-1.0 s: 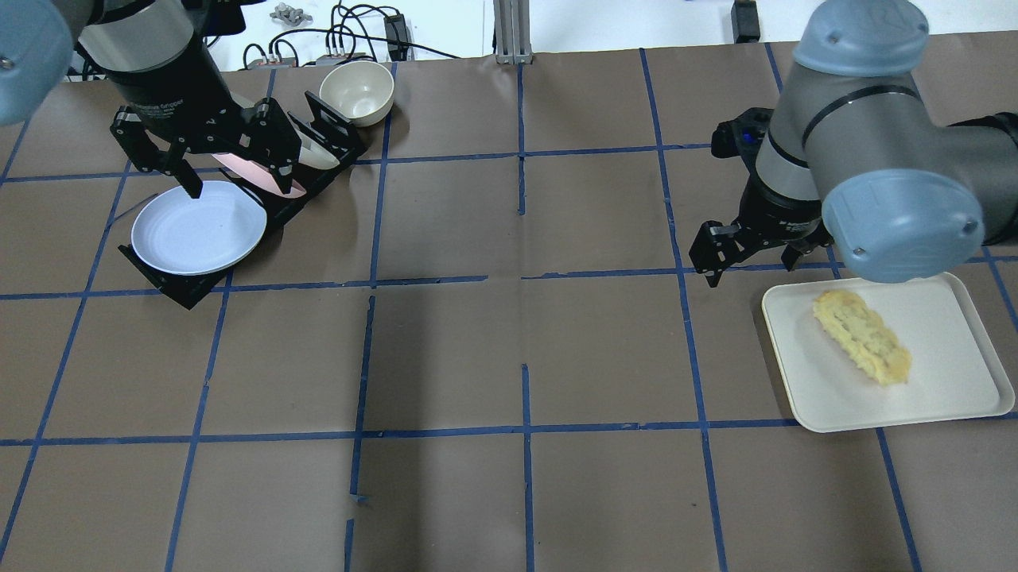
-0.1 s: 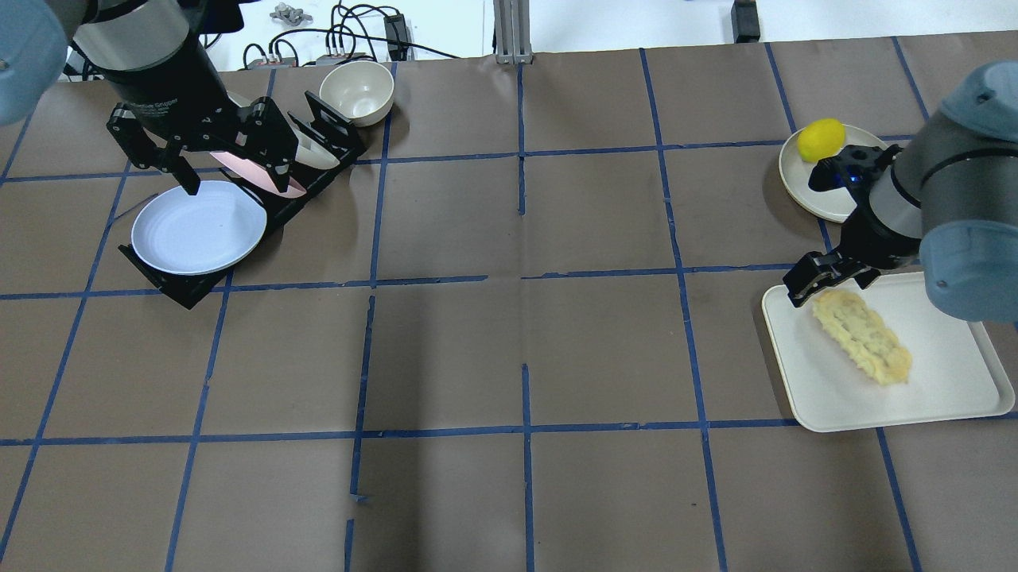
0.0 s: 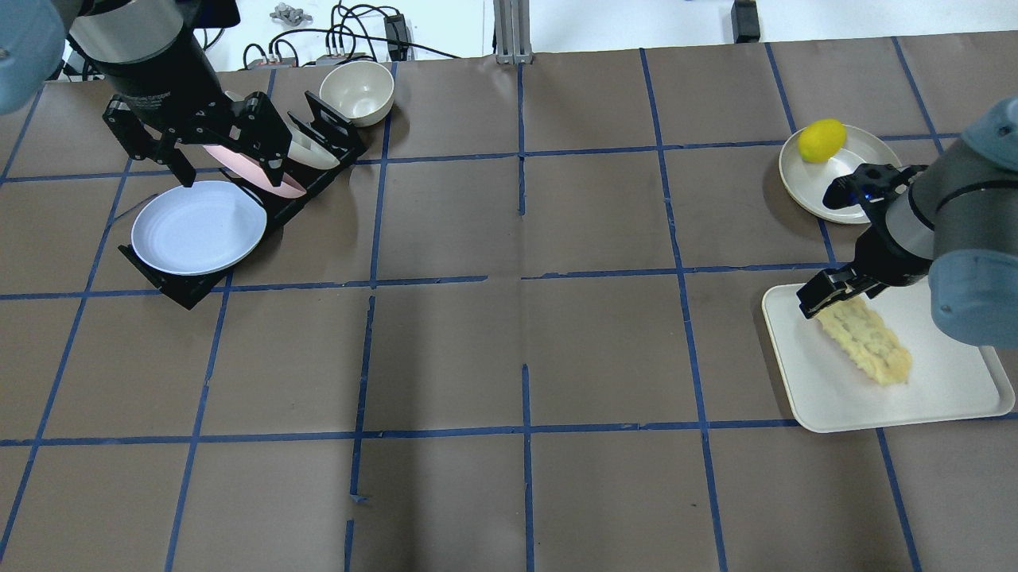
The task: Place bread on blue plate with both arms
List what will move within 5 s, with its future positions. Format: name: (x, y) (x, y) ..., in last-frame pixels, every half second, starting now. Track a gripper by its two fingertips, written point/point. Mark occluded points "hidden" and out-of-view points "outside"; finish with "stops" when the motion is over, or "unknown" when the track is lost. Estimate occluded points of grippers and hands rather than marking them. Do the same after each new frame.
blue plate: (199, 227) (199, 227) (199, 227) (199, 227) (199, 227) (198, 228) (190, 227) (159, 209) (186, 216) (297, 224) (427, 221)
yellow bread: (861, 335) (861, 336) (862, 338) (861, 337) (856, 331) (832, 311) (818, 306) (786, 301) (772, 274) (752, 267) (745, 274)
robot's left gripper: (192, 179)/(273, 178) (116, 157)/(187, 159) (52, 169)/(101, 172) (92, 199)/(129, 199) (122, 218)/(154, 215) (139, 227)/(153, 225) (132, 216)/(134, 216) (98, 196)/(101, 195) (120, 201)/(123, 201) (254, 207)/(258, 207) (386, 204)/(389, 205)
robot's right gripper: (803, 309)/(862, 292) (818, 324)/(866, 302) (832, 324)/(875, 300) (835, 325)/(858, 316) (839, 309)/(844, 308) (815, 285)/(820, 284) (801, 283)/(805, 282) (771, 273)/(776, 273) (760, 243)/(765, 243) (736, 235)/(742, 235) (732, 243)/(737, 242)

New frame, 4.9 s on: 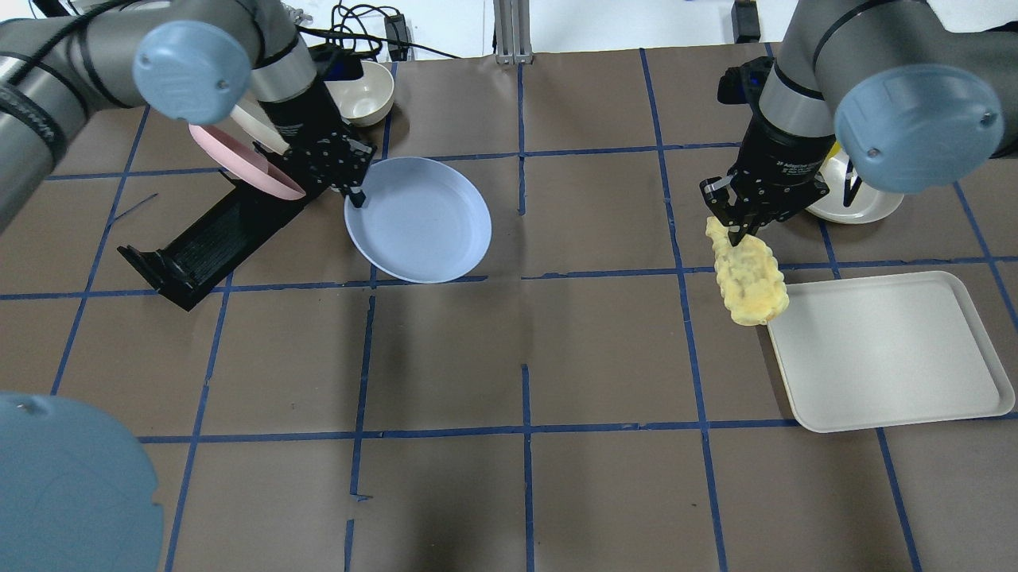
blue plate: (418, 219) (478, 232) (510, 250) (517, 262) stops
yellow bread: (746, 273) (737, 277) (677, 278) (605, 277) (560, 274) (526, 271) (529, 265) stops
robot's left gripper: (371, 203)/(374, 203) (448, 227)/(451, 227) (446, 231)/(466, 232) (351, 198)/(409, 198) (262, 183)/(333, 185) (228, 172)/(305, 175) (215, 174)/(294, 179) (202, 177)/(283, 178) stops
robot's right gripper: (733, 242)/(739, 241) (714, 247)/(720, 247) (642, 247)/(647, 246) (582, 243)/(587, 243) (525, 242)/(530, 241) (507, 242)/(527, 238) (489, 225)/(542, 214) (509, 216)/(565, 202) (532, 222)/(586, 204) (631, 233)/(689, 216) (725, 245)/(794, 229)

